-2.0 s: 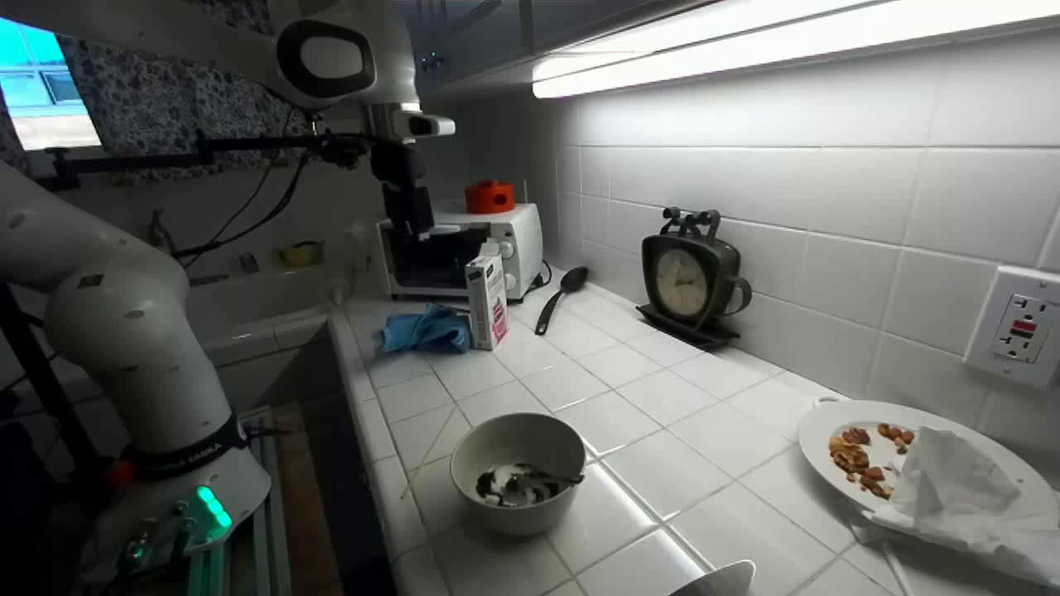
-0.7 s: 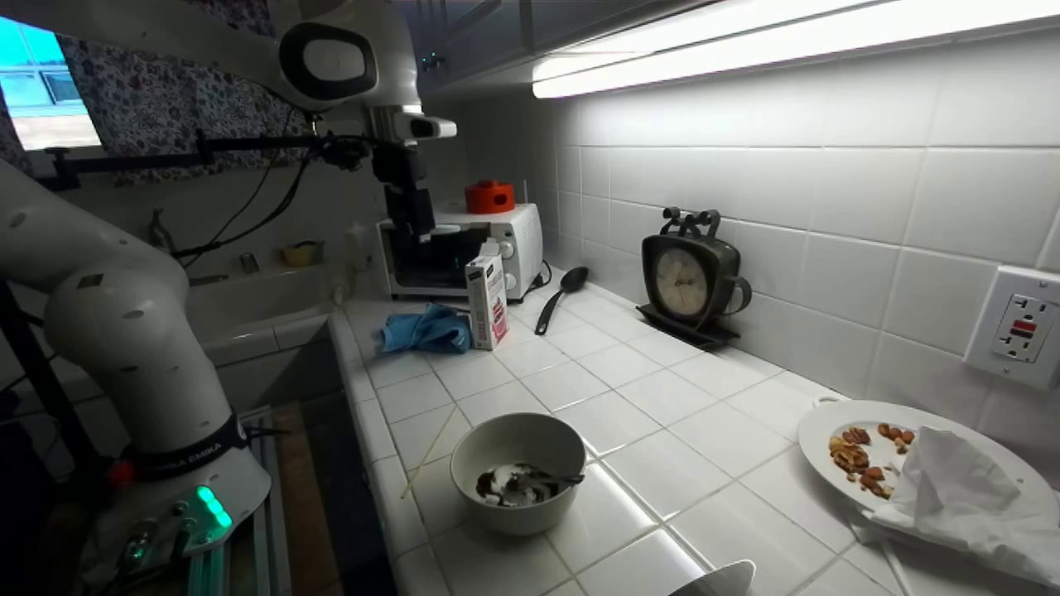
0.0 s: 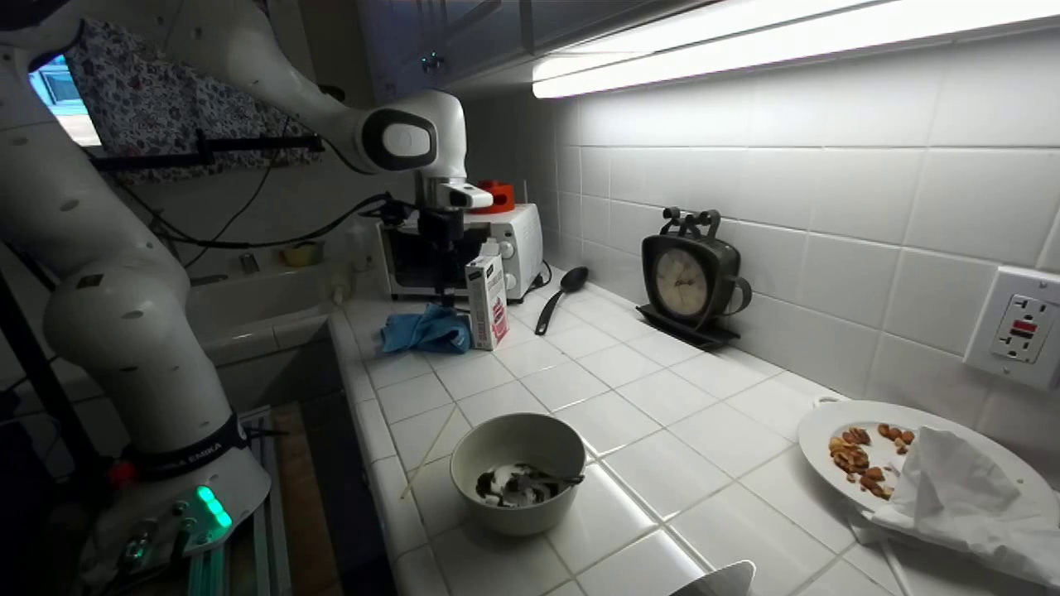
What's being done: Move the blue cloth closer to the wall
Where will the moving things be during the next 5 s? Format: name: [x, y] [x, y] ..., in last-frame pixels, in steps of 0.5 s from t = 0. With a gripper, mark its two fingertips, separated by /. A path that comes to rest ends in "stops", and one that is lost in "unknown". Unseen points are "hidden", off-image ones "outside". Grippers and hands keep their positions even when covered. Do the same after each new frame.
blue cloth: [427, 329] [427, 329] [427, 329] [427, 329] [427, 329] [427, 330] [429, 331] [429, 331] [421, 329] [410, 317] [420, 311]
gripper: [449, 306]/[442, 294] [445, 308]/[435, 297] [446, 307]/[422, 297] [452, 310]/[415, 301] [438, 314]/[416, 310] [432, 314]/[429, 313] [446, 319]/[428, 316] [438, 319]/[436, 318] [416, 302]/[415, 301] [403, 260]/[402, 260] [413, 239]/[412, 239]

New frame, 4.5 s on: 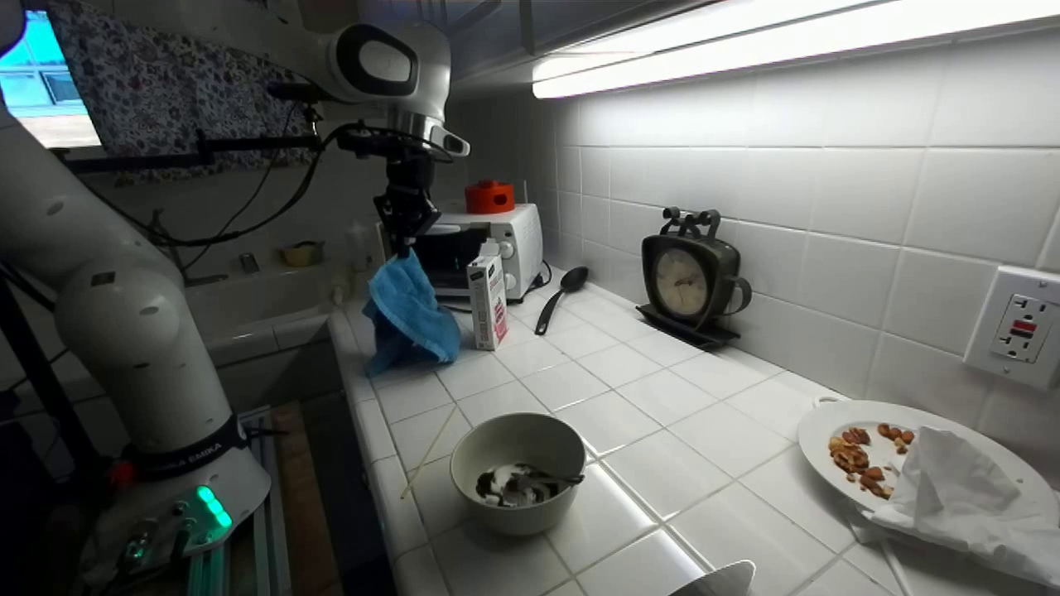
blue cloth: [409, 316] [421, 311] [432, 305] [460, 315] [484, 333] [504, 354] [525, 375] [557, 378] [582, 369] [593, 359] [588, 358]
gripper: [403, 258]/[402, 257] [414, 238]/[413, 238] [424, 233]/[423, 233] [444, 233]/[443, 233] [502, 276]/[502, 275] [537, 333]/[537, 332] [561, 378]/[561, 377] [611, 346]/[611, 346] [628, 318]/[627, 318] [619, 303]/[618, 303] [604, 298]/[603, 299]

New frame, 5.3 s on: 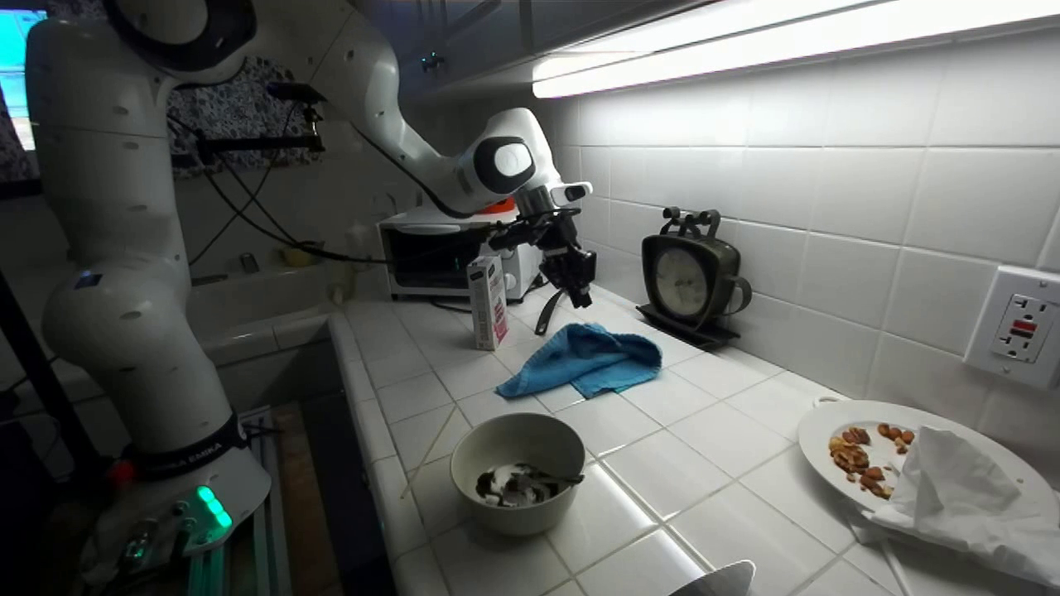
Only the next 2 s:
gripper: [588, 305]/[581, 306] [551, 298]/[528, 298] [531, 307]/[505, 302] [522, 298]/[502, 293] [489, 246]/[482, 249]

